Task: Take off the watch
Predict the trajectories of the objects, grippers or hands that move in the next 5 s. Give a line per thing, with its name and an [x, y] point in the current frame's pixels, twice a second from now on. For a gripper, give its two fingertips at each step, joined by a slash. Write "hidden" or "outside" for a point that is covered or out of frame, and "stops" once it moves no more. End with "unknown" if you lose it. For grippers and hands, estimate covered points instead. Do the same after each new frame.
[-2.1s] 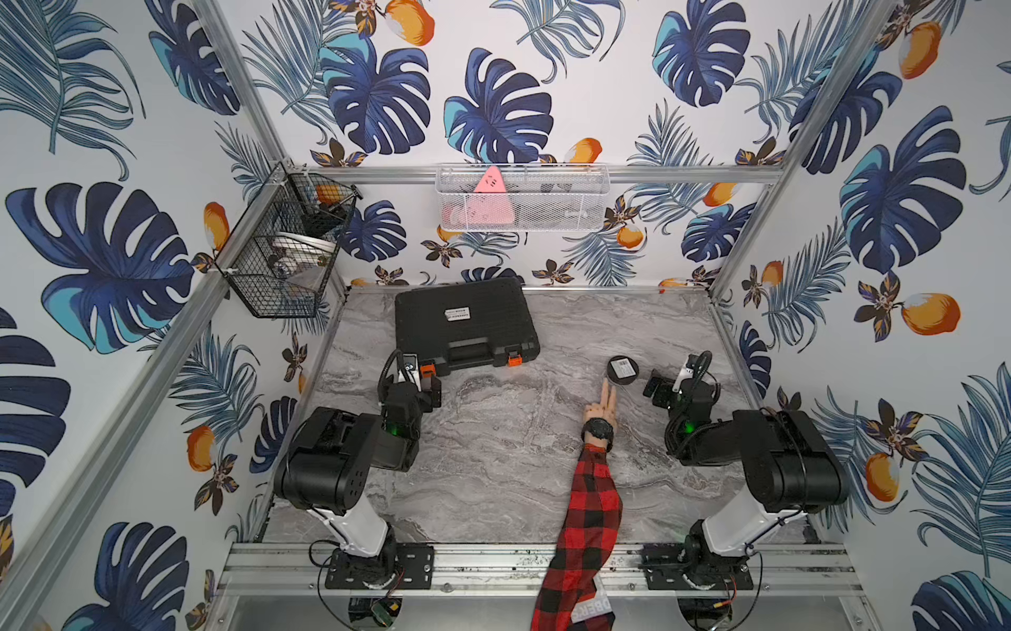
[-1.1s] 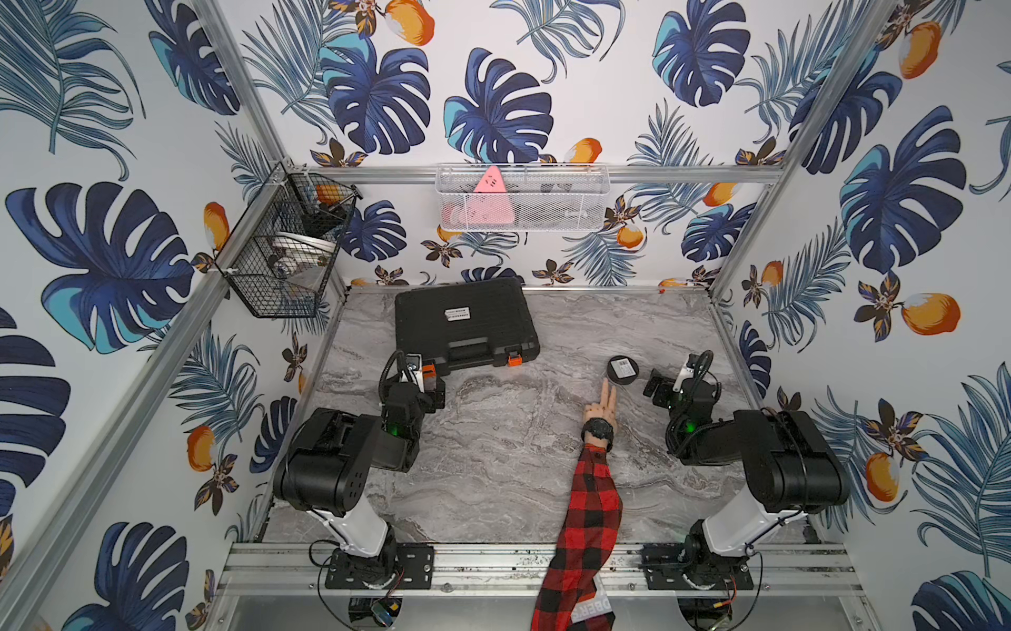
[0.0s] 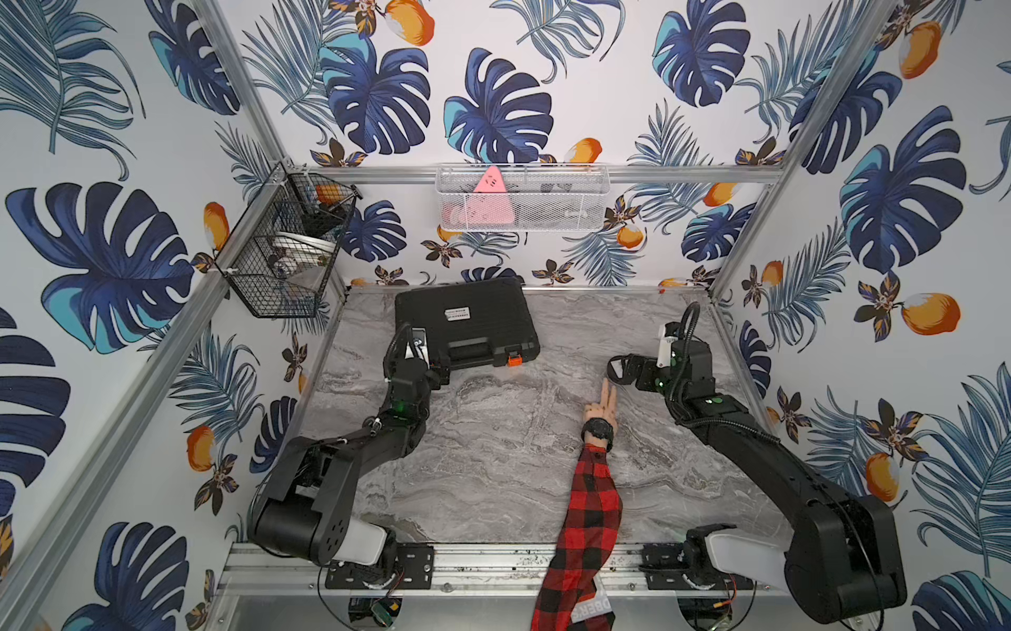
robot's left gripper: [399, 351]/[439, 352] [431, 353]/[472, 352] [508, 408]/[547, 418] [563, 443]/[601, 457] [578, 445]/[616, 458] [573, 453]/[603, 464] [574, 460]/[590, 466] [581, 453]/[597, 457] [583, 452]/[598, 455] [576, 445]/[603, 451] [541, 427]/[575, 437]
robot's right gripper: [624, 359]/[662, 364] [615, 376]/[651, 384] [615, 387]/[651, 396] [630, 389]/[667, 402] [633, 389]/[670, 404] [634, 389]/[671, 406] [625, 387]/[659, 406] [601, 391]/[624, 414] [579, 405]/[592, 418] [581, 406]/[590, 413] [581, 416]/[595, 421]

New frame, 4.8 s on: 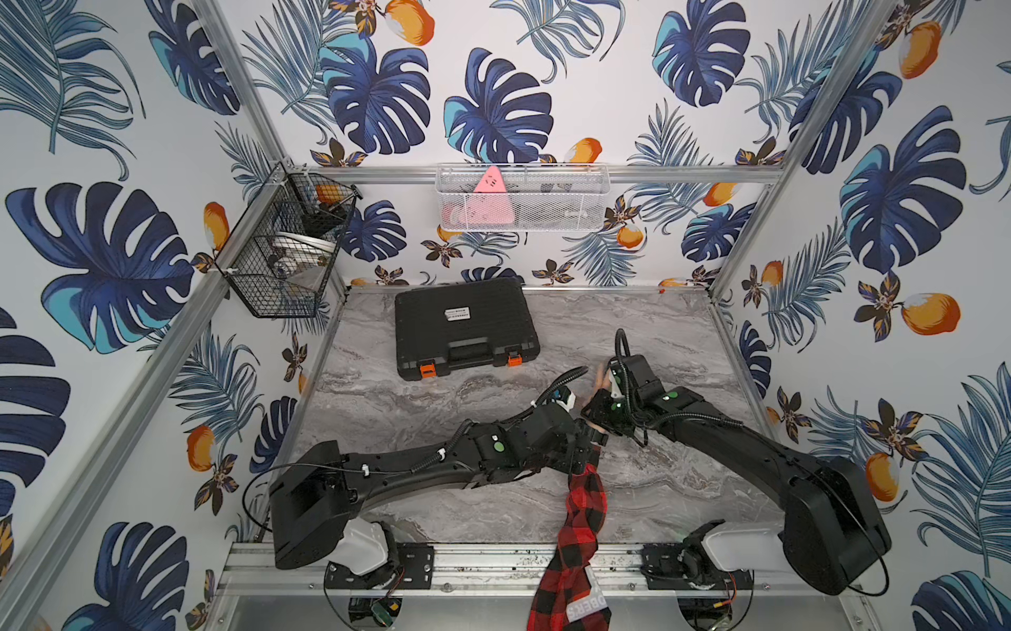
black wristwatch: [596, 429] [591, 435] [588, 448] [575, 451] [564, 450] [572, 450] [572, 450] [572, 450] [569, 452] [558, 461] [551, 467]
mannequin arm in red plaid sleeve: [581, 522] [586, 522] [592, 525] [587, 525] [583, 525] [583, 527] [583, 527] [583, 527] [579, 528] [556, 530] [542, 532]
robot's left gripper: [559, 438]/[591, 448] [484, 396]/[519, 404] [445, 395]/[482, 404] [438, 394]/[476, 403] [428, 395]/[467, 404] [450, 384]/[487, 392] [481, 402]/[516, 405] [508, 426]/[540, 427] [512, 423]/[543, 425] [510, 430]/[541, 432] [508, 432]/[539, 435]
robot's right gripper: [582, 413]/[594, 419] [585, 424]/[600, 425] [587, 428]/[600, 426] [572, 432]/[586, 427] [546, 437]/[571, 426] [549, 423]/[587, 420] [568, 409]/[603, 419] [571, 435]/[601, 450] [553, 439]/[587, 447] [548, 446]/[570, 455] [544, 434]/[563, 447]

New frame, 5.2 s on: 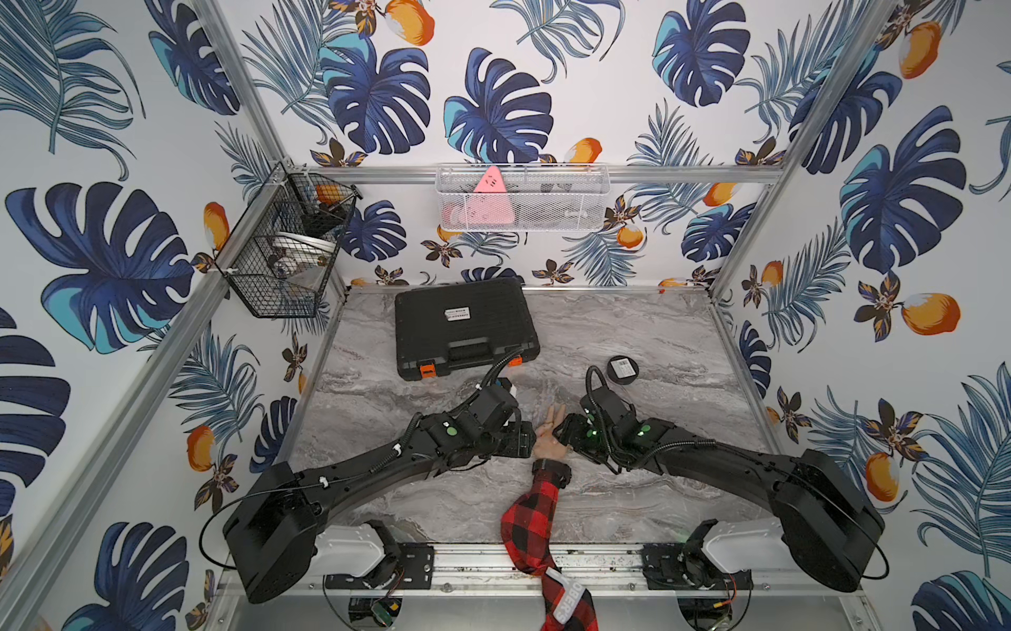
robot's left gripper: [506, 436]/[536, 439] [507, 445]/[533, 446] [490, 427]/[516, 426] [472, 425]/[498, 423] [471, 428]/[497, 425] [478, 424]/[503, 422] [499, 445]/[520, 441] [518, 457]/[537, 456] [521, 459]/[540, 459] [509, 470]/[527, 470] [516, 457]/[536, 458]
robot's right gripper: [553, 433]/[573, 445] [548, 440]/[567, 449] [547, 438]/[571, 428] [536, 472]/[546, 451] [539, 468]/[543, 458] [533, 453]/[536, 443] [538, 468]/[541, 458] [547, 471]/[550, 462] [546, 471]/[550, 461] [548, 471]/[551, 462] [541, 466]/[553, 440]

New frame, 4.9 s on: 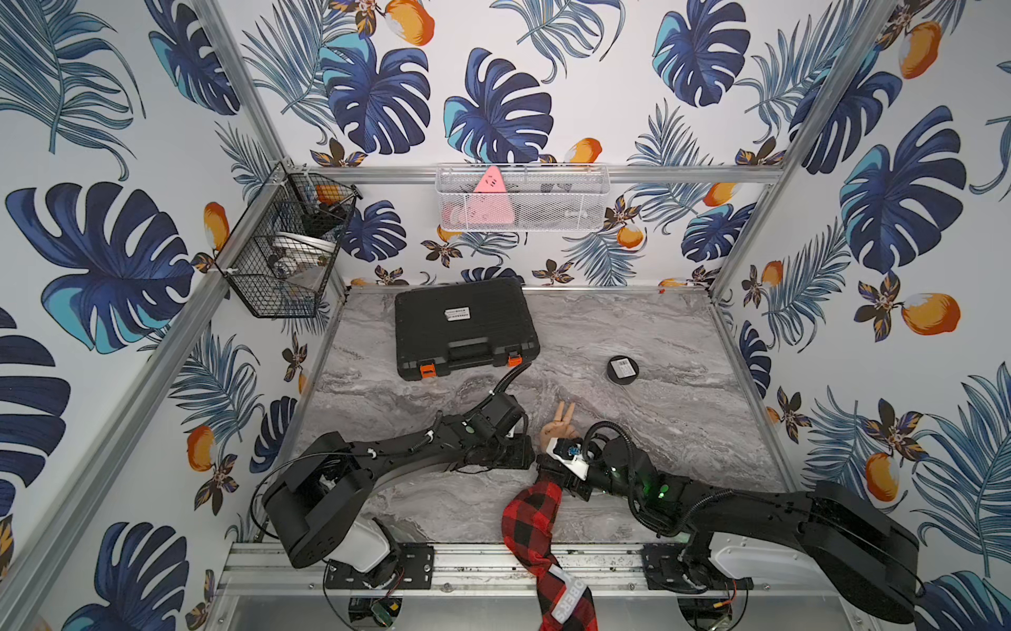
robot's left gripper: [514, 458]/[534, 458] [517, 446]/[539, 448] [476, 416]/[500, 415] [464, 412]/[487, 410] [463, 411]/[487, 409] [465, 411]/[488, 409] [466, 412]/[488, 410] [488, 426]/[508, 424] [518, 447]/[537, 446] [519, 457]/[539, 456] [522, 457]/[541, 455]
robot's right gripper: [543, 471]/[553, 446] [542, 431]/[563, 415] [532, 440]/[558, 435] [530, 454]/[563, 448] [550, 455]/[566, 452] [568, 451]/[570, 451] [537, 431]/[539, 431] [540, 433]/[542, 432] [554, 439]/[555, 439] [565, 446]/[567, 447] [566, 444]/[567, 444]

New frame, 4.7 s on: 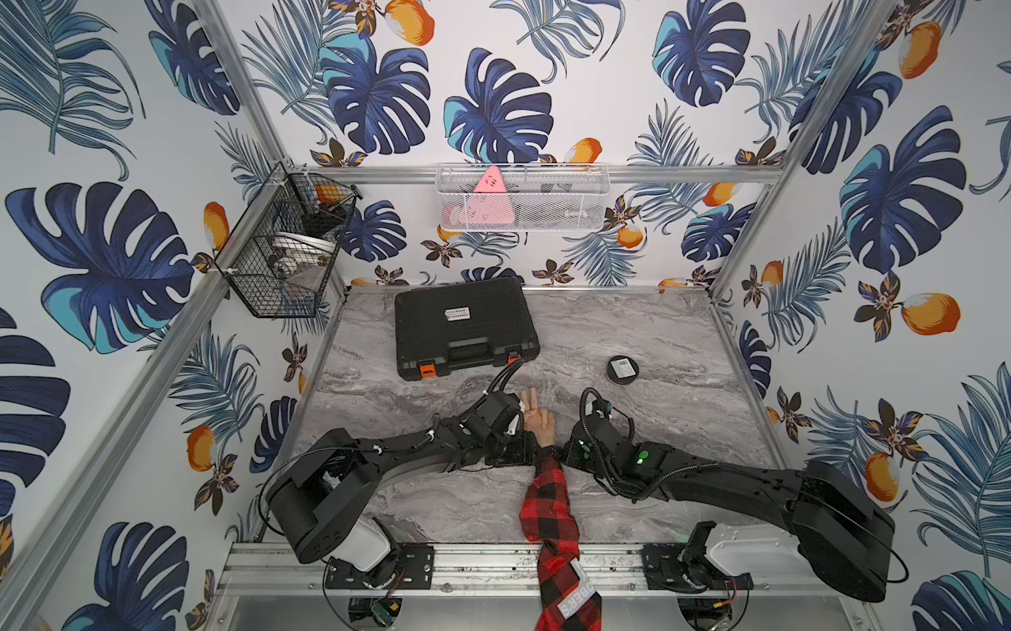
robot's left gripper: [523, 457]/[542, 456] [517, 449]/[537, 448] [521, 442]/[542, 444] [523, 452]/[544, 452] [513, 452]/[535, 453] [519, 429]/[536, 446] [536, 439]/[545, 454] [548, 441]/[553, 451] [550, 444]/[555, 454] [552, 439]/[556, 448] [540, 447]/[544, 457]
robot's right gripper: [567, 447]/[568, 448] [553, 429]/[555, 430] [544, 427]/[545, 427] [544, 428]/[545, 428] [546, 427]/[547, 428] [548, 422]/[549, 422] [542, 427]/[544, 428] [544, 432]/[545, 432] [541, 431]/[542, 431] [550, 423]/[551, 424] [564, 435]/[566, 436]

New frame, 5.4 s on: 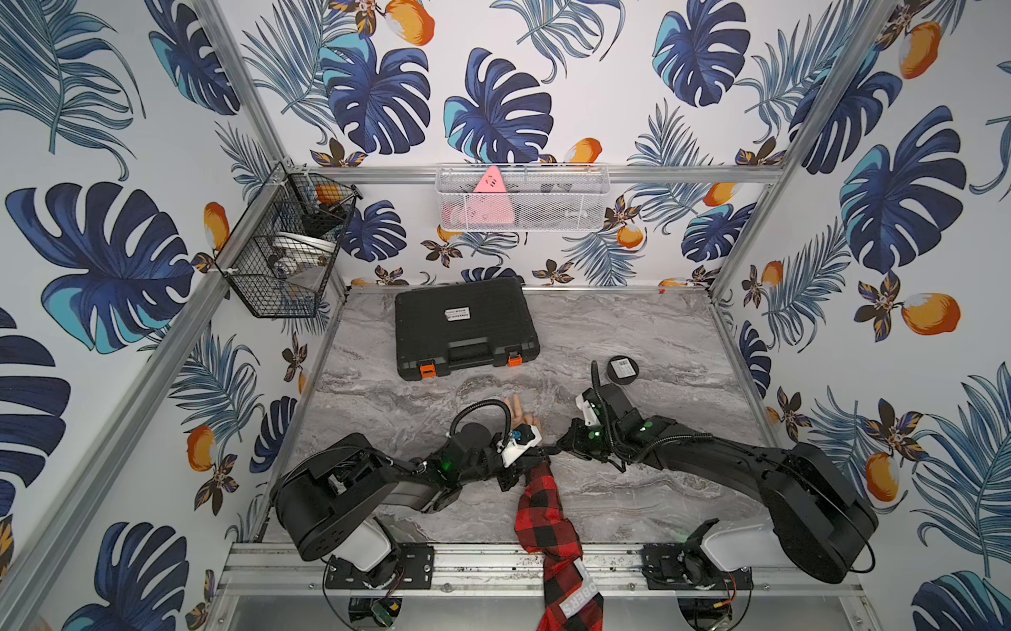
robot's left gripper: [537, 451]/[541, 460] [534, 415]/[546, 430] [519, 418]/[540, 421] [511, 451]/[536, 446] [515, 452]/[538, 446] [514, 452]/[532, 447] [517, 453]/[543, 447] [518, 456]/[541, 451] [512, 456]/[530, 451] [510, 459]/[527, 455] [511, 448]/[529, 446]

